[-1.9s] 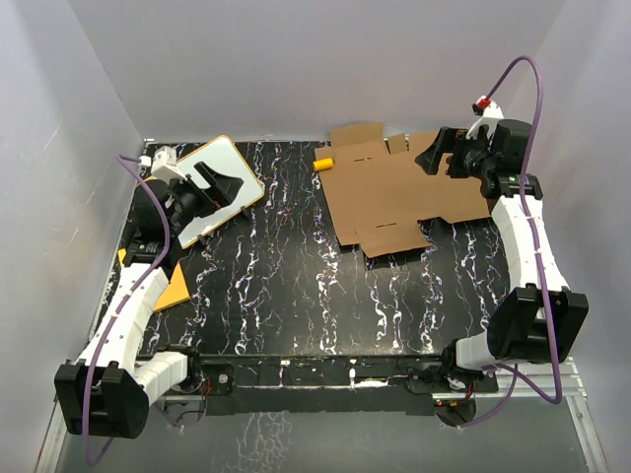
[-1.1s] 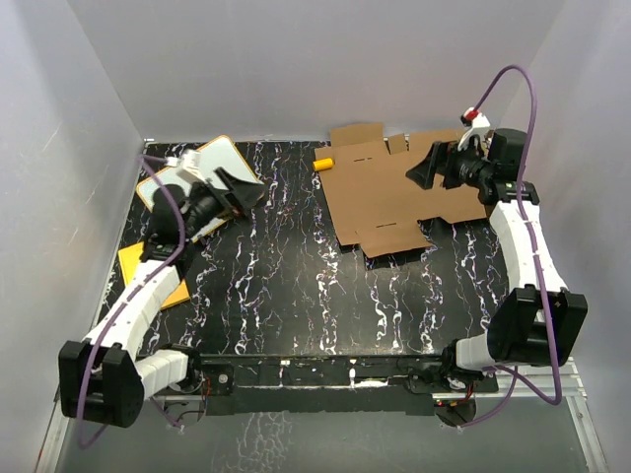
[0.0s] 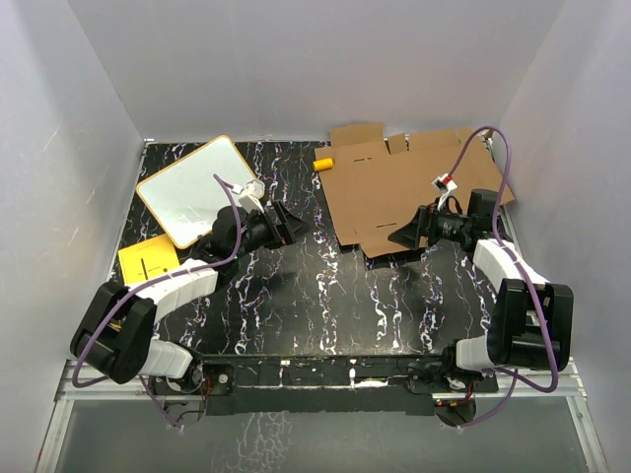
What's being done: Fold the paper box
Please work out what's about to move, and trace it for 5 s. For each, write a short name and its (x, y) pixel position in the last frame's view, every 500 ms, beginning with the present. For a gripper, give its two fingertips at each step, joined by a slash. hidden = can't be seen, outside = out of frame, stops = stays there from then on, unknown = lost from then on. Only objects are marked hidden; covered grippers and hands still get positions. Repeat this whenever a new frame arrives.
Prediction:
brown cardboard box: (406, 185) (406, 185) (406, 185) (406, 185) (406, 185) (399, 190) (389, 195) (382, 199) (375, 211) (369, 228) (363, 246)
small yellow cylinder: (323, 165) (323, 165) (323, 165) (323, 165) (323, 165) (321, 175) (314, 174) (305, 158) (301, 147) (300, 141) (300, 135)
robot's left gripper: (294, 230)/(314, 225) (290, 227)/(310, 222) (283, 224)/(304, 221) (282, 226)/(303, 223) (283, 230)/(304, 226) (282, 231)/(303, 226) (276, 230)/(299, 226) (272, 240)/(296, 233) (267, 238)/(292, 233) (263, 216)/(289, 212) (253, 212)/(279, 207)
robot's right gripper: (389, 235)/(404, 227) (403, 226)/(420, 226) (421, 217)/(437, 227) (424, 220)/(443, 233) (421, 206)/(437, 224) (429, 220)/(431, 222) (424, 209)/(426, 210) (417, 215)/(418, 215) (421, 225)/(423, 225) (417, 232)/(418, 231) (412, 244)/(413, 243)

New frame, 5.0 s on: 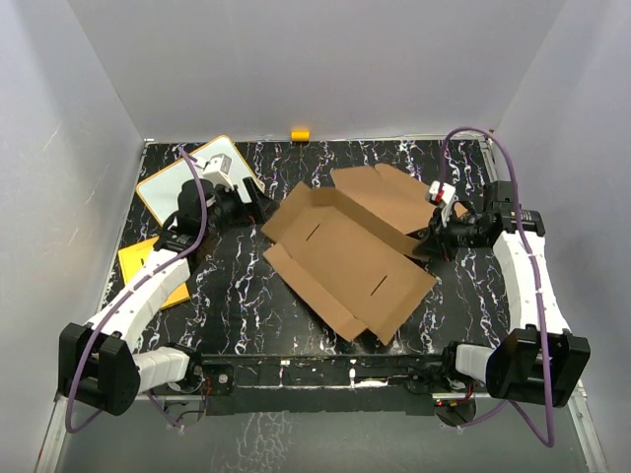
brown cardboard box: (363, 247) (369, 256) (369, 257) (368, 265) (368, 266) (368, 267) (368, 267) (367, 271) (349, 248) (332, 241) (333, 240)
robot's left gripper: (253, 207)/(278, 203) (264, 209)/(286, 205) (276, 231)/(290, 229) (284, 253)/(286, 253) (269, 270)/(292, 267) (289, 210)/(308, 202) (298, 209)/(311, 203) (313, 208)/(314, 207) (278, 192)/(279, 192) (256, 198)/(257, 197) (257, 202)/(258, 202)
robot's right gripper: (413, 250)/(414, 248) (425, 259)/(426, 257) (426, 261)/(428, 259) (422, 265)/(424, 264) (417, 250)/(432, 243) (416, 232)/(432, 228) (415, 230)/(427, 227) (414, 229)/(425, 226) (411, 230)/(419, 225) (402, 236)/(412, 227) (390, 204)/(404, 187)

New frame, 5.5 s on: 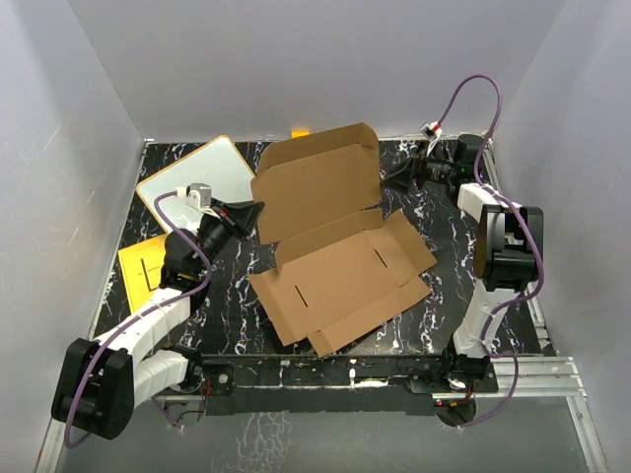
brown cardboard box: (334, 239) (336, 239) (339, 241) (350, 235) (369, 222) (399, 208) (395, 213) stops
robot's left gripper: (262, 201)/(264, 201) (265, 201)/(266, 201) (259, 198)/(269, 201) (232, 147)/(263, 155) (244, 143)/(272, 158) (251, 144)/(276, 161) (274, 156)/(290, 154) (284, 153)/(308, 151) (284, 148)/(307, 144) (289, 143)/(310, 139) (291, 141)/(305, 138)
robot's right gripper: (380, 181)/(390, 170) (373, 175)/(376, 168) (382, 172)/(382, 171) (390, 167)/(390, 166) (409, 154)/(410, 153) (434, 145)/(435, 143) (440, 157)/(442, 157) (440, 158)/(442, 158) (443, 158)/(444, 157) (447, 163)/(449, 162) (449, 162)/(450, 161)

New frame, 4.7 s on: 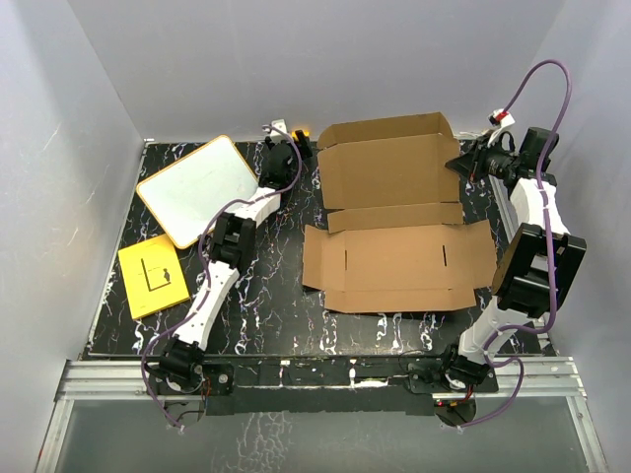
brown cardboard box: (395, 217) (395, 217) (400, 216) (401, 217) (390, 214) (380, 208) (377, 204) (364, 201) (362, 203) (363, 196) (371, 153)
robot's left gripper: (289, 142)/(308, 138) (291, 141)/(307, 138) (311, 147)/(319, 147) (311, 118)/(327, 120) (264, 124)/(286, 127) (283, 155)/(297, 160) (311, 164)/(312, 164) (305, 157)/(306, 158) (303, 159)/(304, 160) (303, 160)/(303, 161) (246, 134)/(258, 141)
robot's right gripper: (448, 162)/(449, 162) (449, 162)/(450, 161) (455, 162)/(457, 162) (458, 166)/(459, 166) (443, 164)/(444, 164) (438, 147)/(439, 146) (435, 147)/(436, 145) (428, 163)/(435, 154) (414, 174)/(424, 159) (405, 172)/(405, 171) (416, 121)/(416, 120)

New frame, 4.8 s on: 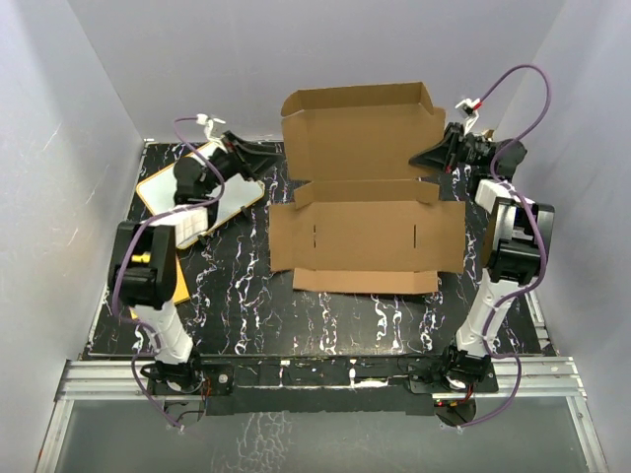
brown cardboard box: (365, 190) (382, 80) (358, 91) (336, 98) (315, 96) (302, 94) (296, 93) (297, 105) (301, 92) (301, 101) (303, 111)
robot's left gripper: (277, 148)/(282, 154) (226, 144)/(244, 153) (226, 163)/(244, 170) (225, 168)/(243, 175) (224, 170)/(242, 177) (226, 172)/(242, 179) (234, 181)/(246, 186) stops
robot's right gripper: (410, 158)/(410, 156) (420, 57)/(421, 55) (373, 74)/(375, 72) (342, 78)/(344, 75) (331, 63)/(332, 61) (319, 66)/(320, 64) (319, 68)/(320, 65) (327, 83)/(327, 81) (331, 71)/(332, 68) (334, 84)/(334, 82) (339, 88)/(339, 86)

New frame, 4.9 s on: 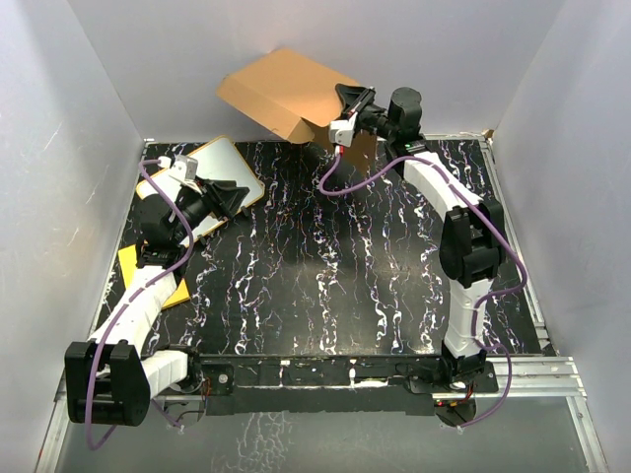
brown cardboard box: (302, 110) (313, 119) (314, 125) (307, 129) (301, 133) (313, 130) (327, 128) (344, 126) (361, 125) (372, 124) (371, 125)
small yellow cylinder: hidden hidden hidden hidden hidden hidden (272, 205) (267, 223) (261, 241) (257, 250) (257, 244)
robot's left gripper: (235, 182)/(247, 186) (236, 181)/(247, 185) (236, 181)/(247, 185) (237, 182)/(247, 186) (237, 182)/(247, 186) (236, 181)/(246, 185) (244, 204)/(248, 204) (255, 250)/(259, 249) (253, 264)/(257, 262) (249, 267)/(254, 265) (246, 268)/(251, 265)
robot's right gripper: (337, 88)/(337, 86) (352, 90)/(352, 88) (340, 110)/(340, 108) (331, 114)/(332, 112) (332, 112)/(332, 110) (337, 123)/(337, 120) (368, 86)/(370, 83) (409, 109)/(411, 107) (406, 114)/(407, 113) stops

